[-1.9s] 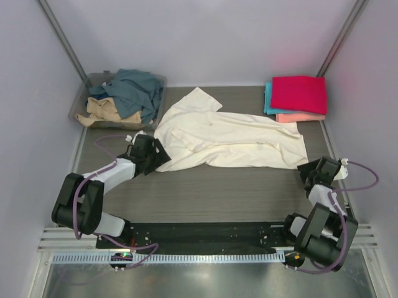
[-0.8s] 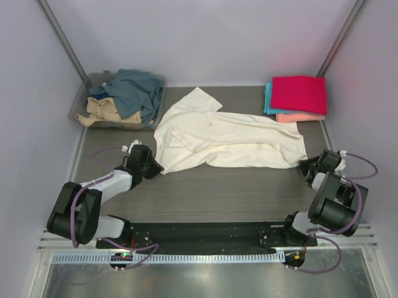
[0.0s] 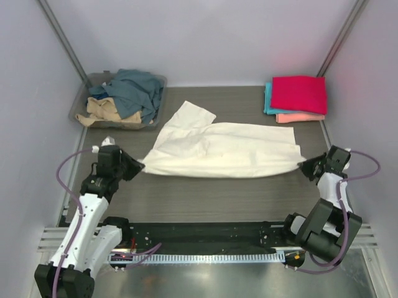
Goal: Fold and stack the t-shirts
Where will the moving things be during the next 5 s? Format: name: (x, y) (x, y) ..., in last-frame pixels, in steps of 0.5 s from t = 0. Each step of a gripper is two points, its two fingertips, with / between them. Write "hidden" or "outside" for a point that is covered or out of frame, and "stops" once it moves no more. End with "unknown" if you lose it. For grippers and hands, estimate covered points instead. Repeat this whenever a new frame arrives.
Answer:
cream t-shirt: (219, 147) (214, 161) (213, 165) (214, 167) stops
robot's left gripper: (142, 165)/(142, 165) (139, 179)/(139, 179) (127, 191)/(139, 179) (153, 111)/(169, 108) (174, 104)/(186, 104) (175, 110)/(187, 110) (175, 108)/(184, 108) (182, 108)/(182, 108) (181, 103)/(181, 103) (181, 113)/(181, 113) (182, 113)/(182, 113)
robot's right gripper: (300, 164)/(300, 164) (300, 177)/(300, 177) (290, 169)/(295, 186) (275, 142)/(287, 156) (270, 147)/(283, 159) (266, 149)/(279, 160) (264, 151)/(277, 162) (265, 151)/(278, 163) (276, 124)/(287, 134) (283, 124)/(292, 130) (281, 126)/(288, 130)

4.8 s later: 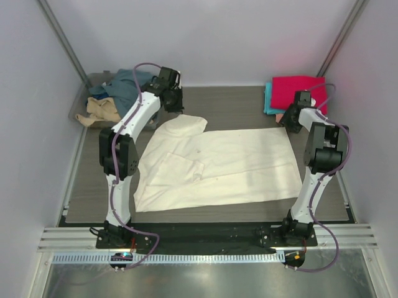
cream t-shirt: (214, 168) (216, 168) (218, 168) (220, 169) (221, 174) (221, 177) (220, 178) (220, 178) (220, 178) (220, 178) (220, 171)
robot's left gripper: (182, 112)/(182, 112) (182, 114)/(182, 114) (177, 117)/(177, 117) (170, 132)/(171, 132) (169, 160)/(169, 160) (163, 174)/(163, 174) (158, 183)/(158, 183) (152, 195)/(158, 194) (155, 188)/(170, 185) (170, 181)/(180, 179) (197, 141)/(206, 140)
robot's right gripper: (282, 126)/(290, 130) (282, 127)/(284, 129) (283, 128)/(283, 128) (286, 126)/(287, 127) (287, 132)/(288, 132) (289, 136)/(290, 137) (290, 142)/(290, 142) (288, 146)/(304, 156) (273, 138)/(286, 146) (256, 158)/(267, 164) (231, 182)/(242, 187)

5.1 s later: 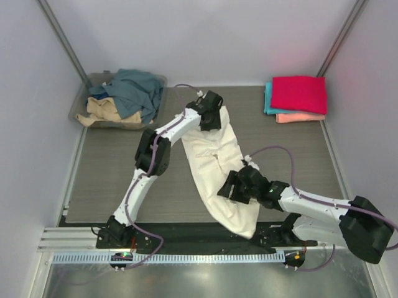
cream t-shirt: (220, 169) (216, 173) (216, 173) (218, 163) (221, 144) (220, 143) (220, 143) (220, 143) (220, 143) (220, 145) (217, 138)
robot's left gripper: (210, 130)/(219, 129) (199, 104)/(217, 103) (146, 138)/(168, 137) (130, 165)/(153, 165) (132, 165)/(155, 165) (148, 167)/(166, 166) (173, 188)/(187, 185) (187, 191)/(200, 189) (195, 197)/(204, 196) (200, 198)/(200, 198) (197, 189)/(198, 189)
robot's right gripper: (218, 193)/(230, 197) (196, 167)/(212, 166) (207, 147)/(222, 145) (205, 135)/(219, 134) (209, 100)/(220, 105) (209, 96)/(225, 99) (237, 155)/(254, 160) (241, 186)/(254, 194) (246, 194)/(250, 197) (249, 198)/(249, 198) (251, 184)/(251, 184)

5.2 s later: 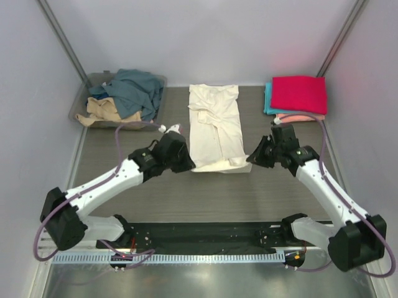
cream t-shirt: (216, 130) (216, 127) (216, 124) (216, 124) (216, 124) (216, 124) (216, 124) (216, 124) (216, 130) (215, 150) (216, 159)
robot's left gripper: (194, 165)/(194, 165) (191, 139)/(191, 139) (195, 130)/(195, 130) (189, 126)/(196, 123) (172, 115)/(184, 108) (178, 156)/(190, 151) (180, 164)/(191, 159) (193, 161)/(196, 159) (194, 163)/(194, 163) (195, 179)/(195, 179) (186, 174)/(186, 174)
robot's right gripper: (248, 160)/(249, 160) (242, 131)/(242, 131) (242, 125)/(243, 125) (236, 118)/(241, 121) (242, 109)/(256, 114) (242, 159)/(253, 164) (240, 154)/(247, 157) (242, 155)/(244, 156) (243, 159)/(243, 159) (251, 169)/(252, 169) (255, 170)/(256, 170)

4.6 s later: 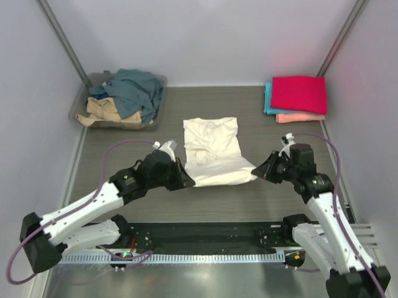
cream t-shirt: (215, 153) (216, 159) (216, 163) (214, 157) (213, 151) (212, 149) (207, 151) (207, 151) (207, 151) (207, 151) (222, 139)
robot's left gripper: (193, 181)/(194, 181) (186, 170)/(186, 170) (183, 154)/(183, 153) (184, 138)/(185, 138) (177, 129)/(186, 124) (167, 136)/(183, 132) (156, 147)/(173, 144) (143, 159)/(161, 157) (139, 162)/(157, 161) (136, 168)/(154, 167) (131, 165)/(150, 163)
robot's right gripper: (253, 172)/(253, 172) (255, 167)/(256, 167) (250, 151)/(250, 151) (243, 134)/(243, 134) (229, 116)/(243, 123) (239, 149)/(255, 155) (219, 170)/(234, 171) (232, 147)/(249, 152) (225, 130)/(234, 136) (219, 136)/(226, 141) (230, 138)/(230, 138)

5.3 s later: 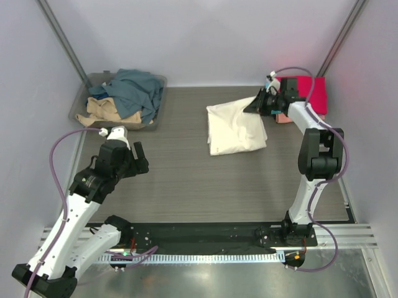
cream t-shirt: (236, 127) (273, 95) (284, 80) (288, 84) (291, 89) (293, 92) stops
robot's right gripper: (245, 111)/(246, 112) (274, 81)/(276, 81) (294, 59)/(295, 59) (295, 66)/(296, 66) (302, 74)/(303, 74) (305, 75)/(306, 75) (302, 78)/(318, 77) (325, 65)/(345, 72) (323, 81)/(336, 96) (309, 99)/(317, 115) (311, 106)/(314, 111)

